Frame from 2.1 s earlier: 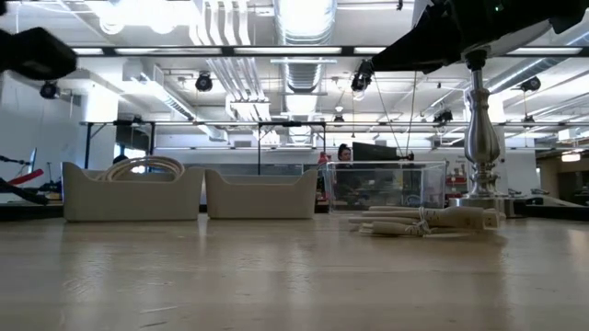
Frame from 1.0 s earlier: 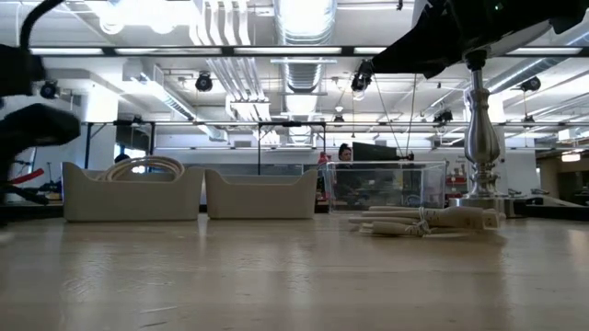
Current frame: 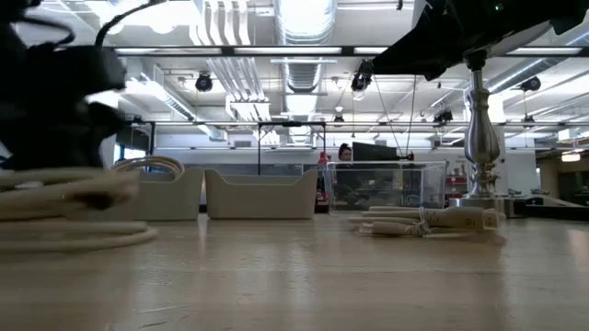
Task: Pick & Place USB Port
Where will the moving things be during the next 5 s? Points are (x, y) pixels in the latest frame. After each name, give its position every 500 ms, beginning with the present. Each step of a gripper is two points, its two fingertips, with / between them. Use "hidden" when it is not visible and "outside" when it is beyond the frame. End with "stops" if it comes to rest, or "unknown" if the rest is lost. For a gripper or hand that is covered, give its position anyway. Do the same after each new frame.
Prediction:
coiled white cable: (60, 210) (138, 145) (160, 136) (144, 163) (142, 173) (140, 180) (155, 170) (127, 187) (132, 184) (126, 182) (120, 182)
coiled white cable: (142, 184) (142, 184) (142, 184) (142, 184) (142, 184) (142, 184) (147, 184) (133, 184) (135, 184) (128, 184) (123, 184)
white plastic bin: (133, 194) (133, 194) (133, 194) (133, 194) (132, 194) (132, 194) (135, 194) (118, 194) (122, 194) (112, 193) (105, 193)
robot's left gripper: (103, 187)/(100, 188) (193, 107)/(192, 108) (178, 92)/(178, 94) (157, 137)/(157, 139) (151, 162)/(151, 165) (155, 158)/(156, 167) (178, 139)/(181, 150) (138, 163)/(138, 173) (154, 152)/(155, 159) (137, 158)/(137, 162) (152, 130)/(154, 133)

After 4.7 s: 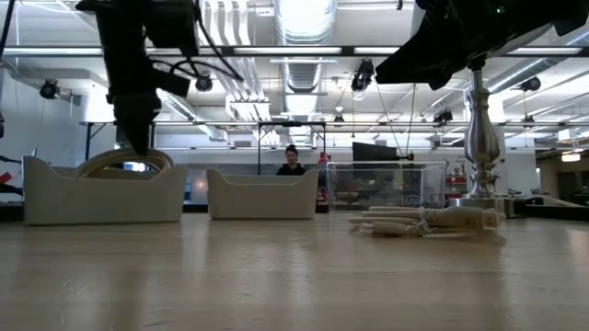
coiled white cable: (426, 222) (426, 222) (426, 222) (422, 220) (403, 210) (388, 196) (384, 166) (381, 136) (381, 144) (384, 173) (391, 179)
robot's left gripper: (142, 147)/(144, 151) (161, 127)/(164, 128) (236, 102)/(240, 97) (242, 104)/(245, 98) (243, 104)/(246, 99) (242, 105)/(246, 99) (236, 120)/(239, 116) (239, 122)/(242, 117) (240, 121)/(243, 116) (243, 117)/(247, 112) (243, 116)/(247, 111)
robot's right gripper: (378, 73)/(378, 79) (378, 74)/(378, 80) (419, 141)/(421, 144) (430, 207)/(431, 205) (426, 230)/(429, 228) (377, 168)/(377, 168) (371, 84)/(372, 84) (396, 94)/(398, 93) (400, 114)/(401, 114) (405, 150)/(406, 149) (402, 155)/(408, 150)

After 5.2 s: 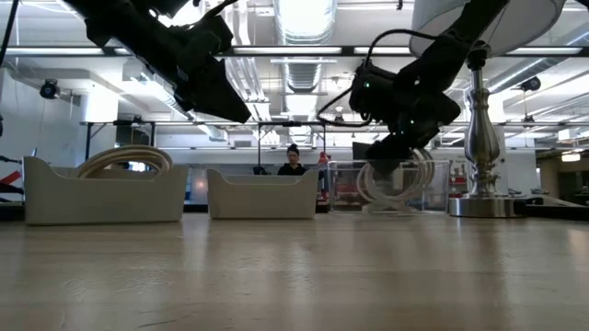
coiled white cable: (394, 179) (385, 185) (378, 190) (375, 191) stops
coiled white cable: hidden hidden hidden hidden hidden hidden hidden hidden hidden (433, 124) (377, 113)
robot's right gripper: (401, 150)/(409, 144) (386, 155)/(397, 150) (381, 157)/(391, 152) (376, 100)/(381, 103) (461, 103)/(454, 112) outside outside outside outside (421, 108)/(422, 108) (400, 111)/(402, 111)

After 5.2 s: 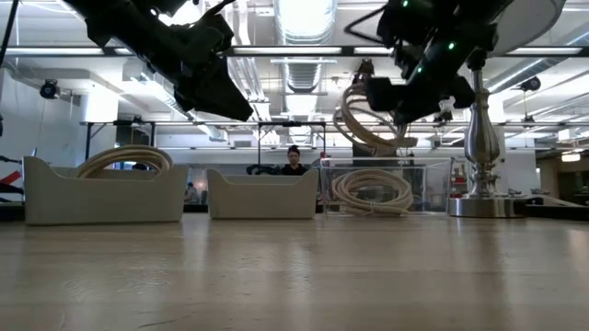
coiled white cable: (373, 119) (377, 148) (383, 151) (382, 150) (381, 155) (379, 164) (380, 165) (379, 168) (378, 172) (384, 170) (384, 170)
robot's right gripper: (397, 123)/(399, 123) (397, 153)/(399, 153) (402, 144)/(404, 144) (403, 141)/(404, 141) (400, 149)/(402, 148) (394, 144)/(403, 143) (378, 135)/(384, 134) (370, 140)/(375, 141) (373, 156)/(375, 156) (374, 153)/(375, 153) (376, 144)/(377, 144)

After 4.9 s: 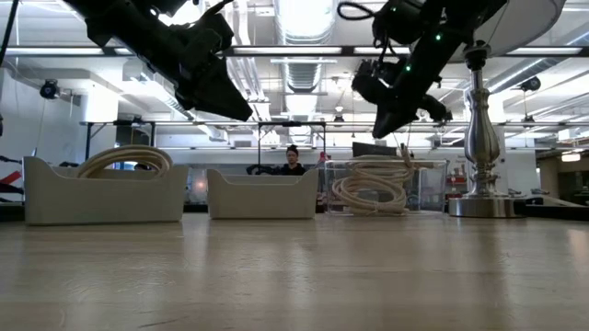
coiled white cable: (369, 195) (369, 195) (369, 195) (367, 195) (360, 195) (358, 195) (351, 196) stops
coiled white cable: (384, 170) (383, 172) (384, 170) (382, 171) (374, 172) (368, 167) (359, 173) (353, 175) stops
clear plastic bin: (386, 188) (386, 188) (386, 188) (384, 188) (375, 188) (373, 188) (365, 188) stops
robot's left gripper: (245, 114)/(249, 109) (245, 114)/(249, 109) (245, 115)/(249, 109) (245, 115)/(249, 109) (245, 114)/(249, 109) (245, 114)/(249, 109) (245, 114)/(249, 109) (245, 114)/(249, 109) (245, 114)/(249, 109) (261, 90)/(265, 82) (309, 83)/(311, 79)
robot's right gripper: (375, 136)/(377, 137) (374, 167)/(376, 168) (386, 134)/(387, 134) (428, 147)/(430, 147) (393, 160)/(395, 160) (393, 154)/(394, 154) (375, 158)/(376, 159) (371, 152)/(372, 152) (372, 97)/(373, 98) (360, 135)/(361, 136) (367, 107)/(367, 108)

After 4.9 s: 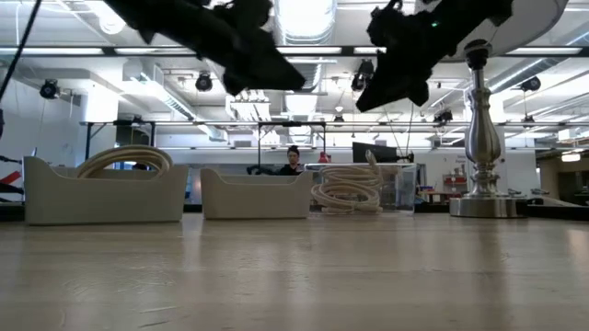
robot's left gripper: (296, 85)/(299, 80) (359, 104)/(359, 103) (363, 166)/(363, 166) (349, 167)/(350, 167) (328, 71)/(329, 70) (242, 42)/(241, 41) (187, 52)/(186, 51) (160, 61)/(160, 61) (149, 90)/(148, 89) (136, 98)/(135, 98) (137, 101)/(136, 100)
robot's right gripper: (359, 107)/(360, 108) (409, 155)/(410, 156) (430, 172)/(431, 173) (435, 179)/(435, 179) (426, 137)/(426, 139) (430, 56)/(429, 58) (477, 35)/(474, 37) (495, 42)/(492, 44) (480, 68)/(478, 69) (498, 59)/(496, 60) (521, 59)/(517, 61)

